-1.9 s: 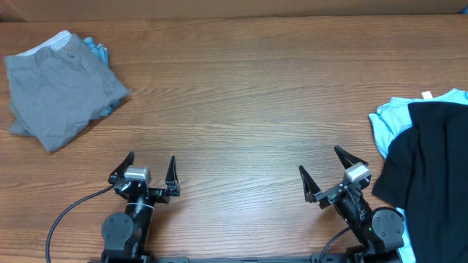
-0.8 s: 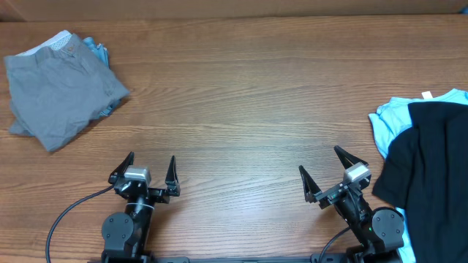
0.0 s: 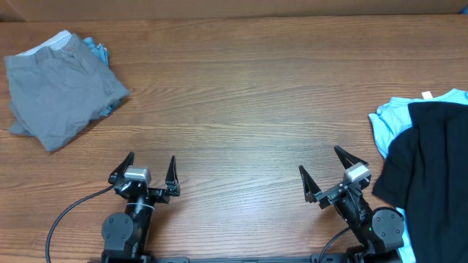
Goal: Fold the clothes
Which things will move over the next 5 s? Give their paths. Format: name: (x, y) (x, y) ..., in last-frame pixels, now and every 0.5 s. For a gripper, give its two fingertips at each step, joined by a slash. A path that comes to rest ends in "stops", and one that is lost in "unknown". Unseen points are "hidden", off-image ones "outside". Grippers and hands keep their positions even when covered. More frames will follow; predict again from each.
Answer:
black t-shirt: (436, 179) (436, 179) (436, 179) (436, 179) (436, 179) (436, 179) (436, 179) (436, 179) (436, 172) (435, 158) (379, 147)
robot's left gripper: (132, 154)/(171, 156) (115, 144)/(160, 149) (111, 116)/(159, 120) (127, 106)/(171, 111) (131, 111)/(174, 117) (131, 111)/(174, 117) (131, 110)/(174, 116) (131, 109)/(174, 116) (132, 109)/(174, 115) (132, 109)/(174, 115) (125, 108)/(169, 113)
robot's right gripper: (300, 167)/(334, 148) (305, 167)/(337, 144) (307, 143)/(340, 129) (307, 111)/(342, 112) (386, 107)/(411, 135) (412, 119)/(425, 143) (407, 123)/(417, 143) (407, 140)/(408, 142) (423, 128)/(423, 128) (432, 96)/(432, 96) (316, 69)/(317, 69)

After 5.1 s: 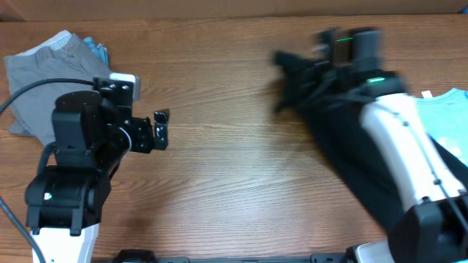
black t-shirt: (366, 145) (298, 153) (298, 153) (298, 153) (286, 152) (237, 144) (233, 143) (233, 143) (230, 141) (223, 136) (221, 135)
robot's left gripper: (118, 106)/(163, 109) (93, 91)/(145, 92) (155, 99)/(192, 101) (200, 121)/(220, 121) (198, 128)/(198, 128) (127, 113)/(134, 110) (135, 78)/(149, 72) (207, 75)/(212, 76) (199, 90)/(199, 90) (165, 82)/(169, 81) (158, 52)/(172, 48)
robot's right gripper: (276, 80)/(276, 80) (220, 108)/(249, 104) (286, 57)/(322, 61) (296, 72)/(333, 78) (297, 79)/(334, 85) (299, 90)/(336, 99) (331, 87)/(359, 103) (329, 92)/(358, 108) (329, 92)/(358, 108) (328, 83)/(359, 99) (323, 85)/(336, 91)

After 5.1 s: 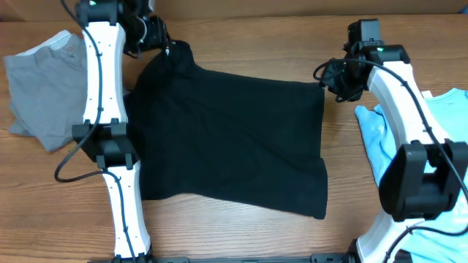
black t-shirt: (221, 135) (221, 135) (221, 135) (234, 132) (252, 129) (252, 129) (250, 130) (244, 136) (240, 141) stops
robot's left gripper: (153, 45)/(170, 41) (140, 20)/(162, 18) (139, 22)/(169, 25) (137, 77)/(176, 82) (129, 106)/(174, 109) (138, 147)/(167, 146) (154, 180)/(175, 177) (160, 194)/(161, 194) (148, 208)/(175, 195) (156, 206)/(179, 198) (163, 206)/(183, 201)
robot's right gripper: (318, 84)/(335, 92) (312, 98)/(327, 105) (315, 102)/(323, 105) (345, 95)/(345, 95) (347, 86)/(359, 96) (364, 58)/(380, 72) (342, 66)/(358, 78) (340, 66)/(356, 77) (339, 65)/(357, 77) stops

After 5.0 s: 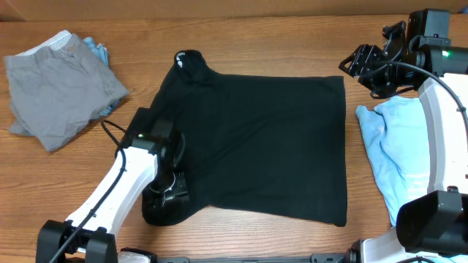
robot's left gripper: (164, 204)/(183, 199) (165, 212)/(183, 207) (164, 218)/(186, 211) (174, 218)/(175, 217) (164, 217)/(190, 210) (178, 223)/(179, 223) (176, 196)/(179, 196) (169, 181)/(181, 180) (178, 200)/(200, 203) (177, 222)/(186, 221) (178, 209)/(178, 209)

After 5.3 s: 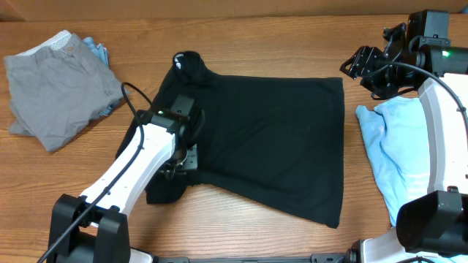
robot's left gripper: (176, 167)/(176, 167) (160, 174)/(184, 175) (181, 174)/(197, 178) (185, 176)/(201, 182) (189, 172)/(196, 175) (181, 177)/(199, 184) (192, 175)/(192, 175) (180, 177)/(195, 183) (183, 170)/(195, 175) (185, 169)/(194, 172) (184, 174)/(191, 177)

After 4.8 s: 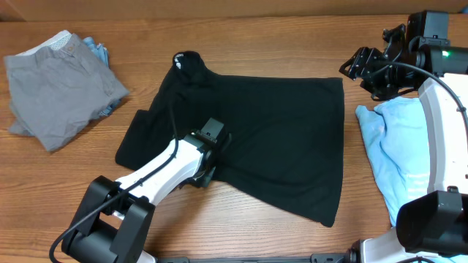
black t-shirt: (241, 134) (241, 134) (241, 135) (238, 142) (237, 142) (237, 142) (237, 143) (241, 144) (247, 144) (246, 144) (242, 143)
robot's left gripper: (182, 174)/(192, 178) (188, 177)/(188, 177) (200, 187)/(200, 187) (217, 215)/(217, 215) (206, 224)/(206, 224) (206, 220)/(206, 220) (187, 210)/(220, 226) (159, 179)/(196, 181) (152, 153)/(170, 151) (159, 148)/(159, 148) (141, 128)/(142, 128)
robot's right gripper: (341, 71)/(361, 84) (341, 71)/(361, 84) (341, 71)/(361, 84) (342, 72)/(363, 85) (351, 74)/(373, 91) (350, 124)/(368, 140) (337, 149)/(353, 164) (338, 157)/(338, 158) (349, 139)/(361, 153) (350, 118)/(365, 133) (337, 111)/(351, 125)

